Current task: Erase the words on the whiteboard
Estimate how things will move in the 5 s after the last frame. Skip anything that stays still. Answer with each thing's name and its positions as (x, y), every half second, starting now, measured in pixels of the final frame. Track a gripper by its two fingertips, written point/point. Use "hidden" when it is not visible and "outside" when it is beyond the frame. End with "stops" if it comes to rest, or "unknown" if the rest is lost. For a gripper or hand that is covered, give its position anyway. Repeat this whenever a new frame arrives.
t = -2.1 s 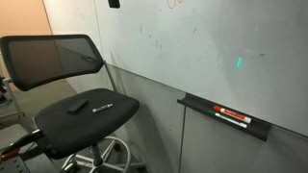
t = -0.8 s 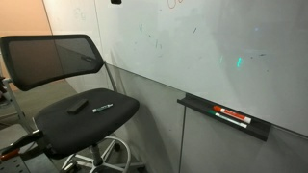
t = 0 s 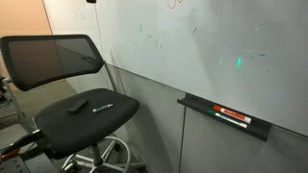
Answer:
gripper: outside/(94, 1) outside/(61, 14) (59, 2)/(44, 23) (52, 18)/(35, 36) (52, 38)/(32, 52) (67, 48)/(50, 62) (72, 52)/(57, 65) (72, 53)/(58, 66) (69, 58)/(53, 70) (64, 63)/(44, 73) (71, 68)/(51, 74)

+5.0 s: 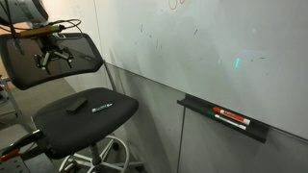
gripper: (71, 68)/(51, 74) (83, 75)/(65, 78) (87, 79)/(69, 80) (88, 83)/(71, 81) (82, 89)/(65, 88) (81, 91)/(64, 90) stops

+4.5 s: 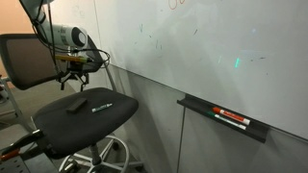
gripper: (81, 92)/(63, 91) (81, 92)/(63, 91) (81, 92)/(63, 91) (81, 92)/(63, 91) (77, 94)/(59, 94) (71, 96)/(52, 99) (85, 90)/(69, 93) (93, 97)/(78, 99) (85, 97)/(69, 99) (87, 100)/(71, 101) (89, 105)/(72, 105)

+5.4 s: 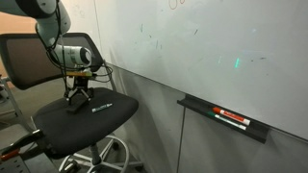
black whiteboard eraser: (77, 106) (77, 106) (77, 106) (76, 106) (75, 106) (77, 101) (83, 94) (91, 87) (101, 81) (109, 77) (117, 75)
gripper: (87, 105)/(71, 106) (85, 107)/(68, 107) (84, 107)/(67, 107) (82, 110)/(68, 110) (79, 111)/(69, 111) (80, 107)/(69, 107) (88, 99)/(77, 99) (94, 93)/(84, 93) (104, 86)/(94, 87) (117, 81)/(108, 81) (127, 79)/(120, 80)

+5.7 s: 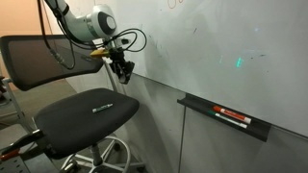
black whiteboard eraser: (127, 73) (129, 63) (131, 52) (131, 42) (124, 33) (117, 31) (122, 30) (126, 30) (126, 37) (129, 41) (133, 42)
gripper: (128, 81)/(121, 81) (119, 76)/(114, 75) (129, 62)/(125, 62) (133, 50)/(130, 51) (126, 42)/(122, 42) (119, 40)/(114, 40) (119, 37)/(113, 37) (126, 38)/(120, 37) (127, 44)/(120, 44) (131, 50)/(124, 49) (136, 53)/(129, 53)

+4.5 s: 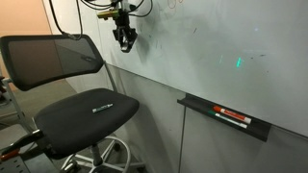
black whiteboard eraser: (129, 41) (133, 42) (136, 43) (138, 44) (139, 46) (143, 50) (147, 50) (149, 45) (151, 40) (146, 34) (141, 30)
gripper: (131, 49)/(124, 49) (136, 53)/(129, 53) (136, 52)/(131, 52) (136, 52)/(133, 51) (136, 54)/(134, 54) (142, 60)/(141, 59) (147, 60)/(147, 59) (149, 55)/(149, 55) (152, 50)/(152, 50) (152, 47)/(153, 46) (134, 37)/(136, 36)

